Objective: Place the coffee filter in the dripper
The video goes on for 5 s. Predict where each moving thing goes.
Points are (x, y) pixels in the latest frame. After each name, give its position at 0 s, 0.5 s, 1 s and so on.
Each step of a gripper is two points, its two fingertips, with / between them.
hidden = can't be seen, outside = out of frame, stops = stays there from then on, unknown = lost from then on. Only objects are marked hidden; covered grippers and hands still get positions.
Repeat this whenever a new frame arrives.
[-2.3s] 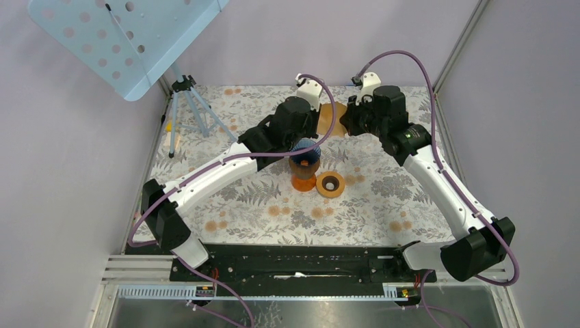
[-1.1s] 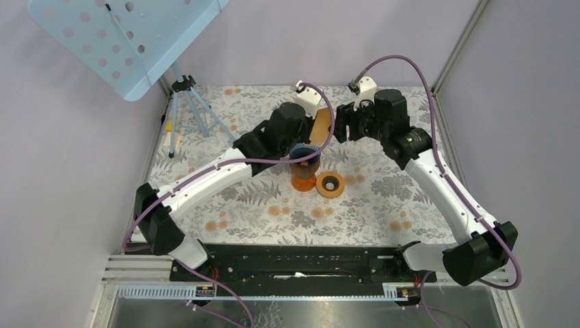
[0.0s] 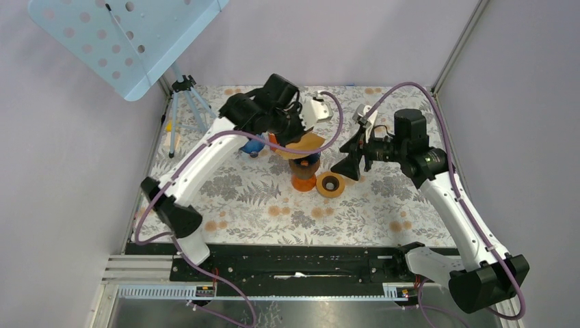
robot's left gripper: (299, 140)/(299, 141) (298, 143)/(300, 151) (286, 133)/(296, 149) (284, 136)/(297, 151) (282, 138)/(297, 150) (279, 141)/(294, 151) (279, 140)/(295, 150) (279, 145)/(295, 154) stops
robot's right gripper: (331, 168)/(339, 150) (333, 175)/(341, 157) (331, 166)/(342, 151) (324, 152)/(339, 139) (319, 148)/(334, 137) (315, 150)/(329, 140) stops

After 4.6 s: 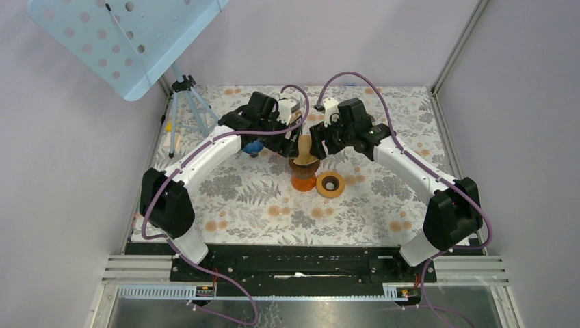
robot's left gripper: (281, 145)/(297, 154) (281, 145)/(298, 154) (279, 145)/(296, 155) (278, 144)/(296, 155) (277, 140)/(296, 152) (281, 142)/(299, 154) (280, 150)/(298, 160) (280, 149)/(299, 159) (280, 146)/(299, 156) (280, 141)/(299, 152) (270, 130)/(290, 140)
robot's right gripper: (311, 152)/(325, 143) (311, 152)/(325, 143) (310, 154)/(325, 144) (308, 151)/(323, 141) (308, 149)/(323, 139) (308, 149)/(323, 138) (310, 155)/(325, 144) (310, 155)/(324, 145) (308, 152)/(323, 142) (307, 148)/(323, 137) (315, 139)/(331, 128)

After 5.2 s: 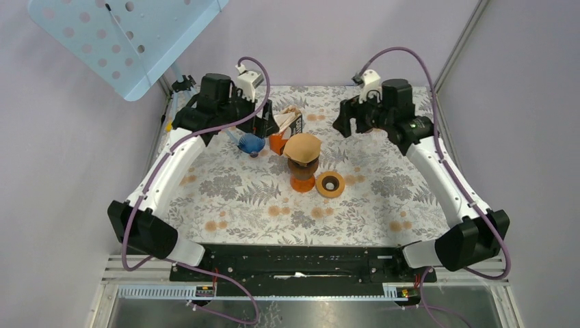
clear glass carafe with brown handle: (366, 122) (366, 122) (366, 122) (366, 122) (365, 123) (367, 137) (368, 151) (370, 164) stops
robot's left gripper: (258, 119)/(279, 129) (251, 117)/(273, 126) (250, 119)/(272, 127) (251, 120)/(273, 128) (251, 119)/(272, 128) (250, 119)/(271, 128) (243, 120)/(266, 128) (235, 120)/(259, 127) (225, 121)/(249, 126) (221, 121)/(245, 126) (220, 121)/(244, 126)
robot's right gripper: (334, 124)/(352, 115) (349, 117)/(367, 109) (348, 119)/(363, 112) (351, 122)/(358, 119) (359, 127)/(359, 127) (368, 159)/(369, 159) (362, 171)/(364, 169) (353, 156)/(369, 144) (340, 162)/(351, 146) (334, 171)/(344, 157) (334, 177)/(344, 165)

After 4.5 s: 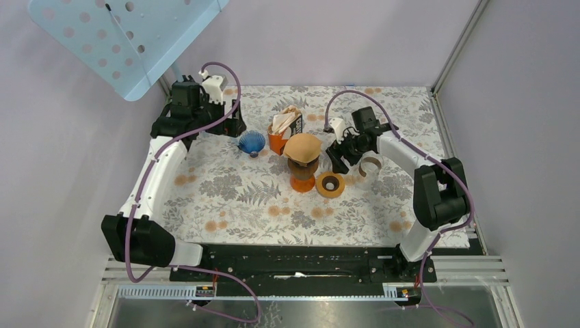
wooden ring holder: (330, 184) (330, 184) (330, 184) (333, 183) (341, 172) (351, 158) (361, 144) (372, 157) (375, 160) (374, 160) (369, 160)
robot's right gripper: (334, 171)/(344, 158) (334, 177)/(344, 165) (335, 180)/(344, 170) (335, 183)/(343, 175) (337, 176)/(343, 171) (340, 153)/(346, 147) (366, 140)/(373, 134) (377, 154)/(384, 149) (380, 158)/(386, 152) (378, 157)/(385, 152) (372, 158)/(379, 153)

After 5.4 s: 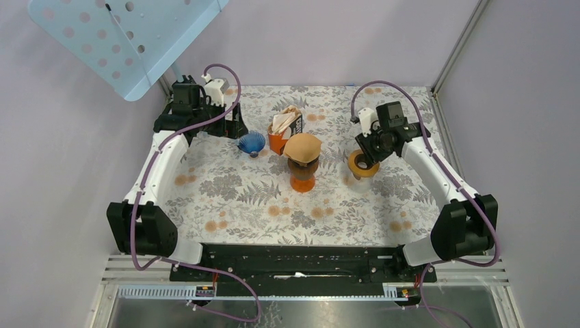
blue ribbed dripper cone: (252, 143) (252, 143) (252, 143) (252, 143) (252, 143) (252, 143) (252, 143) (253, 143) (252, 129) (271, 116) (304, 117)
robot's left gripper: (225, 126)/(247, 131) (225, 127)/(248, 131) (225, 127)/(248, 131) (225, 130)/(247, 134) (227, 143)/(246, 146) (236, 144)/(249, 145) (241, 145)/(247, 146) (244, 142)/(245, 142) (236, 132)/(237, 132) (262, 108)/(263, 109) (300, 113)/(300, 114)
robot's right gripper: (367, 160)/(374, 155) (368, 163)/(375, 158) (368, 164)/(376, 158) (364, 162)/(379, 151) (366, 150)/(385, 137) (366, 153)/(385, 140) (366, 154)/(385, 142) (366, 154)/(385, 141) (358, 145)/(376, 132) (319, 119)/(334, 105) (313, 115)/(326, 104)

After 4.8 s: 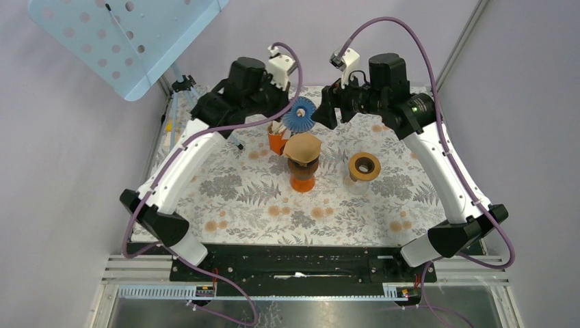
blue ribbed dripper cone: (299, 114) (312, 121) (323, 124) (344, 139) (367, 156) stops
robot's left gripper: (289, 107)/(290, 107) (305, 113)/(305, 114) (310, 112)/(312, 113) (311, 102)/(331, 121) (326, 116)/(345, 131) (338, 129)/(356, 143) (343, 139)/(360, 148) (350, 146)/(362, 151) (349, 153)/(360, 158) stops
robot's right gripper: (312, 117)/(326, 104) (320, 118)/(331, 110) (329, 113)/(329, 113) (363, 129)/(363, 129) (378, 152)/(378, 152) (378, 150)/(378, 150) (377, 155)/(377, 155) stops

